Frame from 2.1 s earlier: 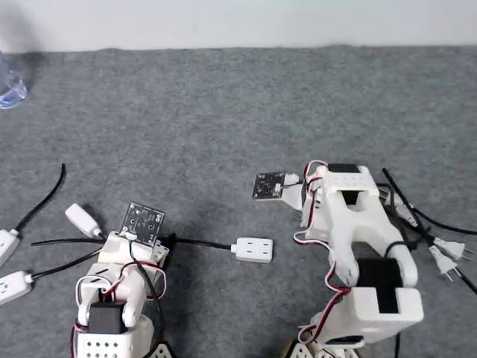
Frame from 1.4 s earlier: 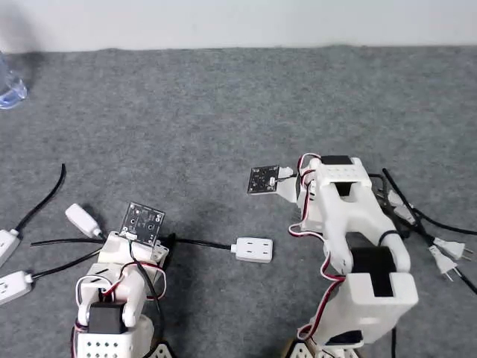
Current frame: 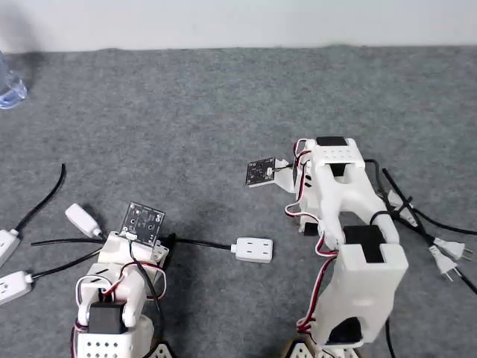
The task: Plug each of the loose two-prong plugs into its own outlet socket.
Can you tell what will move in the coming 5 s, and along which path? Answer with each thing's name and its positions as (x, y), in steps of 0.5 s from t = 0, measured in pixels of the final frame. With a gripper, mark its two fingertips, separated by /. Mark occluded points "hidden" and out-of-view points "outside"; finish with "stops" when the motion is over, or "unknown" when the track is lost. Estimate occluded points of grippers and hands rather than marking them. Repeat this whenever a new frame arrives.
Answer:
left gripper: (149, 228)/(174, 234) (167, 202)/(208, 218) (174, 202)/(217, 219) (181, 202)/(227, 221) (189, 201)/(236, 222) (189, 198)/(236, 217) (188, 199)/(236, 219) (188, 198)/(234, 221) (187, 196)/(232, 219) (185, 193)/(231, 215) (161, 205)/(206, 221)
right gripper: (313, 209)/(311, 232) (291, 200)/(288, 221) (278, 209)/(273, 228) (264, 218)/(259, 235) (251, 227)/(244, 242) (248, 222)/(241, 236) (247, 224)/(240, 238) (249, 231)/(242, 245) (249, 230)/(243, 244) (249, 224)/(242, 238) (262, 225)/(259, 240)

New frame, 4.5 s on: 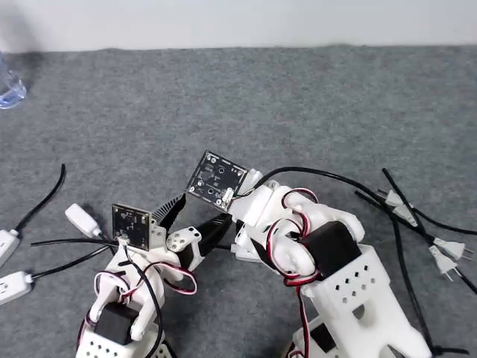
white two-prong plug with black cord: hidden hidden (302, 233) (299, 235) (295, 238) (292, 240) (292, 238) (292, 234) (287, 238) stops
left gripper: (185, 193)/(231, 215) (161, 205)/(206, 221) (137, 217)/(182, 226) (132, 219)/(177, 228) stops
right gripper: (249, 224)/(242, 238) (262, 225)/(259, 240) (275, 226)/(275, 243) (276, 228)/(278, 245) (274, 231)/(276, 248) (273, 232)/(275, 249) (273, 229)/(275, 247) (275, 226)/(277, 243) (271, 230)/(273, 247) (270, 233)/(273, 250) (271, 234)/(274, 251)

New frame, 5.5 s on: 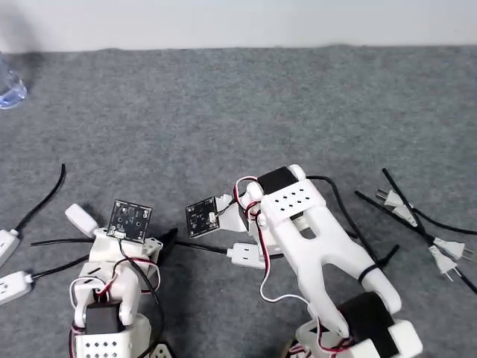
white outlet socket with black cord: (247, 255) (246, 255) (247, 255) (249, 254) (247, 264) (244, 270) (242, 270) (240, 271) (235, 277) (230, 281) (224, 284)
white two-prong plug with black cord: (288, 242) (273, 240) (275, 241) (284, 244) (284, 255) (281, 262) (277, 262) (274, 261) (269, 261) hidden hidden
left gripper: (133, 219)/(177, 228) (133, 219)/(177, 228) (133, 219)/(177, 228) (133, 219)/(177, 228) (133, 219)/(177, 228) (133, 219)/(177, 228) (133, 219)/(177, 228) (133, 219)/(177, 228) (133, 219)/(177, 228) (126, 218)/(170, 225) (116, 217)/(161, 222)
right gripper: (271, 236)/(276, 252) (259, 236)/(265, 252) (261, 238)/(267, 254) (269, 238)/(273, 256) (271, 249)/(274, 267) (268, 256)/(272, 275) (265, 255)/(269, 274) (261, 255)/(265, 274) (257, 256)/(261, 275) (249, 259)/(253, 278) (240, 262)/(245, 280)

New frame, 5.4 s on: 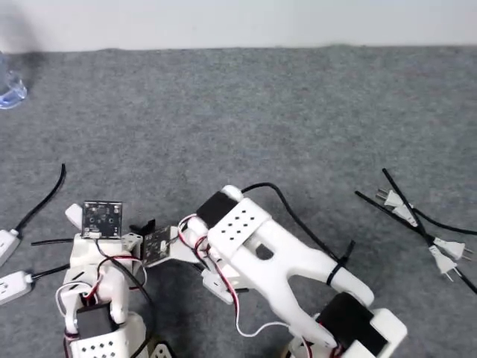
white outlet socket with black cord: (220, 286) (220, 286) (220, 286) (222, 285) (225, 284) (227, 283) (233, 266) stops
white two-prong plug with black cord: hidden (241, 269) (243, 270) (246, 268) (249, 267) (253, 265) (258, 254) stops
left gripper: (109, 216)/(154, 219) (95, 218)/(141, 219) (89, 219)/(134, 218) (89, 219)/(134, 218) (89, 219)/(134, 218) (89, 219)/(134, 218) (89, 219)/(135, 218) (176, 236)/(191, 257) (218, 248)/(210, 284) (225, 250)/(214, 291) (235, 251)/(225, 289)
right gripper: (233, 265)/(238, 283) (230, 266)/(236, 284) (231, 267)/(237, 285) (233, 266)/(238, 284) (235, 264)/(240, 284) (237, 263)/(241, 283) (224, 228)/(220, 251) (295, 195)/(284, 213) (313, 203)/(302, 218) (316, 208)/(306, 222) (329, 207)/(319, 221)

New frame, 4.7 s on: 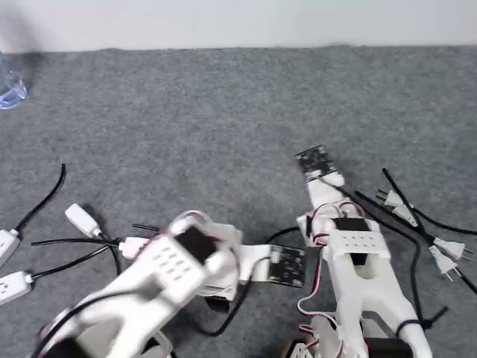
white outlet socket with black cord: (233, 266) (233, 266) (228, 268) hidden hidden hidden hidden hidden (180, 122) stops
white two-prong plug with black cord: (257, 254) (257, 253) (253, 254) hidden hidden hidden (145, 78) (159, 91) (174, 104) stops
left gripper: (228, 251)/(216, 295) (238, 254)/(227, 279) (233, 257)/(223, 280) (193, 193)/(195, 212) (160, 138)/(172, 153) (155, 117)/(170, 133) (151, 97)/(167, 113) (133, 121)/(151, 151) (116, 145)/(136, 189) (125, 182)/(137, 225) (135, 219)/(139, 262)
right gripper: (317, 210)/(307, 224) (330, 207)/(320, 220) (330, 207)/(320, 220) (329, 207)/(318, 220) (327, 208)/(316, 221) (324, 209)/(314, 223) (322, 211)/(312, 225) stops

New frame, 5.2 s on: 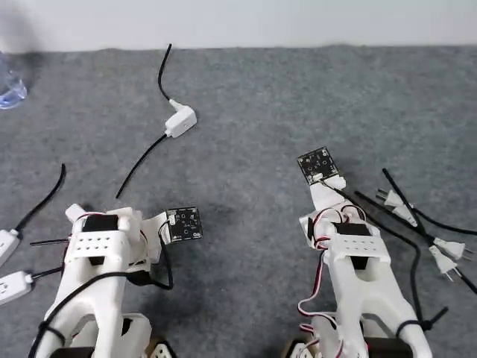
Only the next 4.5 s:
white outlet socket with black cord: (139, 249) (138, 248) (187, 243) (219, 248) (236, 250) (242, 238) stops
left gripper: (139, 233)/(139, 276) (139, 235)/(139, 262) (188, 232)/(186, 256) (220, 236)/(219, 261) (236, 238)/(236, 262) (235, 225)/(239, 251) (222, 216)/(237, 248) (207, 220)/(226, 245) (191, 227)/(213, 242) (182, 231)/(206, 239)
right gripper: (319, 211)/(309, 225) (319, 211)/(309, 225) (327, 209)/(316, 223) (330, 208)/(319, 222) (330, 208)/(320, 222) (330, 208)/(320, 222) (328, 209)/(317, 222) (362, 218)/(353, 233) (405, 228)/(398, 247) (429, 237)/(421, 258)

